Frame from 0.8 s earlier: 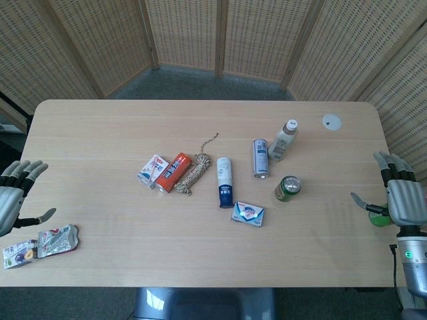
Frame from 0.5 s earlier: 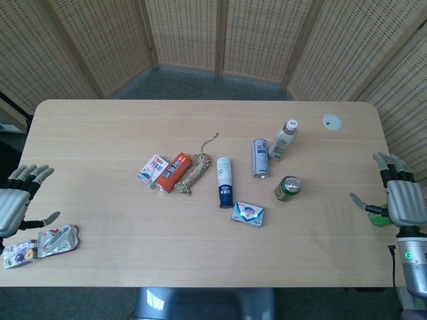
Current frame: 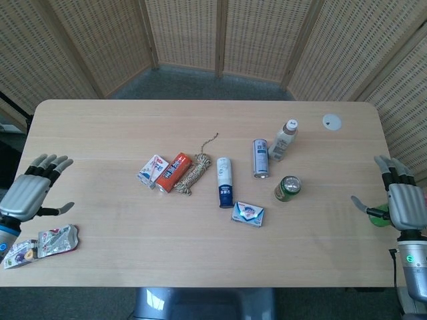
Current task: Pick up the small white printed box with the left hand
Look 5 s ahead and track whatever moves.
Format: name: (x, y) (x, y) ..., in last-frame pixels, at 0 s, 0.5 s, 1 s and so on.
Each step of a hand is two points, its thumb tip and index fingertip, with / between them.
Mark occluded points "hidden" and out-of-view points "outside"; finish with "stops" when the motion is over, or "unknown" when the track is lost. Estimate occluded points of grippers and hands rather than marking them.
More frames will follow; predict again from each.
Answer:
small white printed box: (153, 171) (153, 171) (153, 171) (153, 171) (153, 171) (153, 171) (156, 169) (159, 170) (164, 171) (177, 174) (180, 174)
orange drink can: (173, 173) (173, 173) (173, 173) (173, 173) (173, 173) (173, 173) (174, 174) (177, 175) (182, 177) (198, 176) (201, 176)
speckled rope bundle: (193, 173) (193, 173) (193, 173) (193, 173) (193, 173) (193, 173) (194, 173) (196, 174) (200, 174) (213, 172) (216, 171)
left robot hand: (73, 203)/(72, 161) (115, 195)/(117, 156) (145, 190)/(150, 156) (154, 192)/(158, 160) (148, 196)/(152, 164) (129, 204)/(133, 173) (135, 204)/(139, 173) (141, 204)/(144, 174) (149, 206)/(152, 175) (167, 210)/(169, 180) (162, 199)/(166, 167)
right robot hand: (352, 197)/(375, 157) (361, 199)/(386, 160) (371, 201)/(400, 163) (381, 204)/(413, 165) (383, 204)/(415, 166) (378, 203)/(410, 164) (378, 204)/(409, 166) (379, 205)/(410, 167) (382, 205)/(413, 168) (387, 207)/(421, 170) (385, 207)/(417, 170)

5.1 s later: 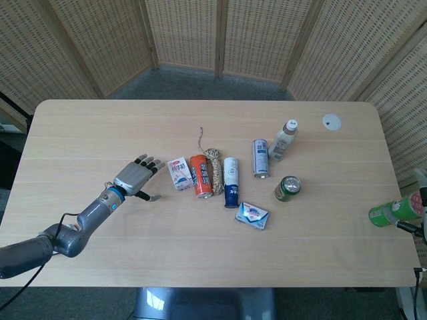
small white printed box: (180, 174) (181, 174) (178, 175) (167, 178) (164, 179) (164, 179) (165, 179) (165, 179) (163, 180) (162, 183) (159, 169)
left robot hand: (160, 196)/(164, 164) (176, 198)/(181, 166) (168, 205)/(175, 173) (154, 207)/(160, 174) (159, 203)/(164, 170) (167, 200)/(172, 169) (167, 201)/(175, 171) (161, 200)/(176, 172) (158, 195)/(173, 173) (157, 193)/(167, 177) (153, 177)/(162, 160)
right robot hand: (384, 207)/(416, 170) (389, 208)/(422, 172) (389, 209)/(423, 172) (387, 208)/(420, 171) (391, 209)/(424, 173) (395, 210)/(426, 174) (397, 210)/(426, 174) (399, 210)/(426, 174) (398, 210)/(426, 174) (397, 209)/(426, 173) (387, 209)/(419, 172)

